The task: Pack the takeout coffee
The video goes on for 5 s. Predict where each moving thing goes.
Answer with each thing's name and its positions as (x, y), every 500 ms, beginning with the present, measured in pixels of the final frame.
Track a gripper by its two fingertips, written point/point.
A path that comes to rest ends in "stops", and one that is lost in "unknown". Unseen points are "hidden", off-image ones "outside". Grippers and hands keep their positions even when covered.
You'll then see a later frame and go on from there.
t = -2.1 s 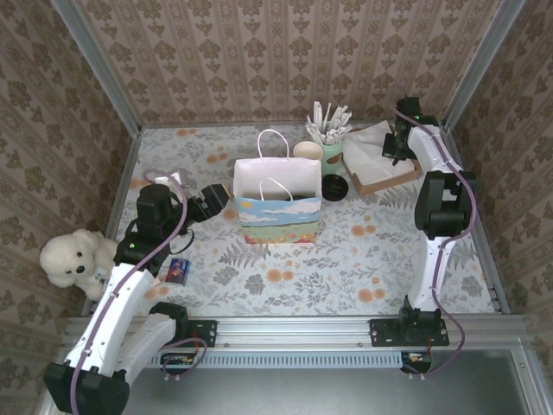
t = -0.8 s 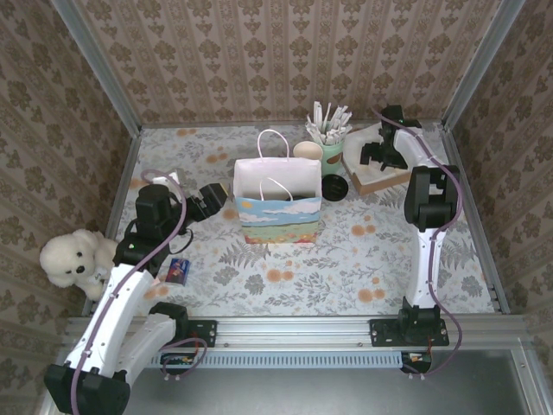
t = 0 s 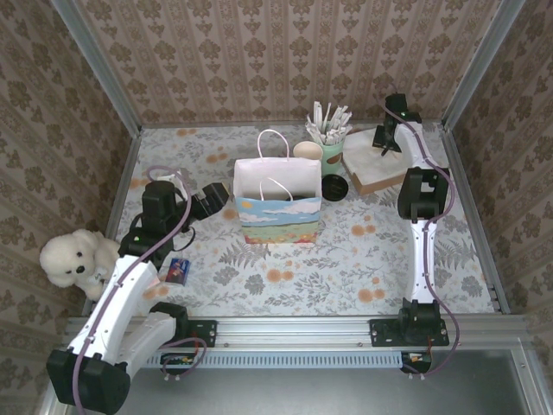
white paper napkin: (376, 154) (376, 154) (376, 151) (372, 132) (362, 119) (319, 134) (287, 150) (276, 164) (273, 172) (276, 173) (277, 173)
robot's left gripper: (199, 200)/(223, 189) (200, 200)/(223, 189) (199, 199)/(222, 188) (203, 192)/(227, 187) (235, 163)/(256, 179) (274, 180)/(285, 207) (263, 183)/(275, 215) (242, 165)/(265, 190) (228, 160)/(253, 178) (193, 169)/(225, 166) (201, 181)/(228, 173)
robot's right gripper: (379, 145)/(392, 147) (382, 143)/(387, 143) (389, 133)/(390, 134) (401, 117)/(402, 117) (390, 94)/(391, 94) (337, 105)/(338, 105) (283, 131)/(284, 131) (269, 146)/(269, 145) (267, 154)/(268, 153) (278, 148)/(279, 147) (272, 154)/(273, 153)

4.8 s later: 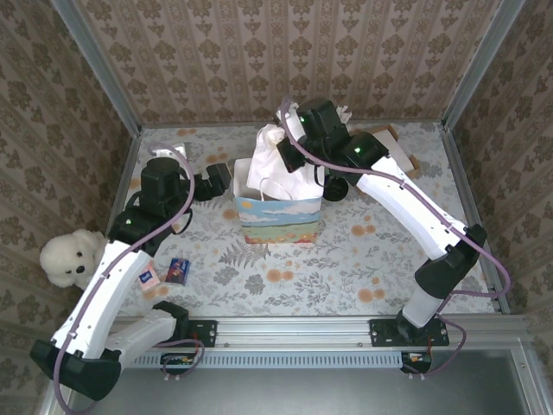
white paper napkin: (281, 170) (272, 177) (271, 180) (270, 182) (270, 184) (269, 184) (266, 185) (265, 191) (268, 190) (272, 188) (278, 185)
robot's left gripper: (191, 176)/(222, 169) (218, 184)/(234, 178) (228, 184)/(236, 181) (232, 182)/(234, 182) (235, 181)/(235, 181) (233, 180)/(233, 180) (233, 180)/(233, 180) (239, 179)/(239, 179) (238, 179)/(238, 179) (240, 178)/(241, 178) (251, 173)/(251, 173)
robot's right gripper: (281, 146)/(282, 146) (263, 163)/(263, 162) (260, 176)/(261, 176) (253, 180)/(254, 180) (253, 184)/(255, 184) (255, 180)/(267, 174) (263, 187)/(275, 181) (248, 195)/(261, 189) (280, 170)/(298, 165) (268, 181)/(286, 176) (330, 158)/(362, 161)

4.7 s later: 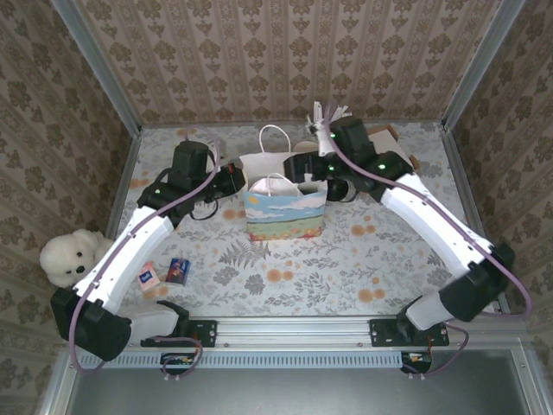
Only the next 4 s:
white paper napkin: (273, 187) (281, 185) (289, 182) stops
landscape-print paper bag: (284, 195) (291, 192) (298, 190) stops
robot's left gripper: (243, 178)/(243, 178) (259, 173)/(259, 173) (256, 169)/(266, 167) (188, 165)/(220, 161) (135, 208)/(168, 196) (152, 208)/(182, 200) (167, 205)/(196, 204) (160, 200)/(190, 197) (161, 200)/(191, 197)
robot's right gripper: (287, 167)/(317, 161) (347, 157)/(376, 167) (359, 168)/(388, 180) (396, 186)/(427, 203) (392, 200)/(423, 209) (380, 192)/(410, 197) (375, 187)/(406, 189) (377, 190)/(407, 194) (370, 190)/(399, 190)

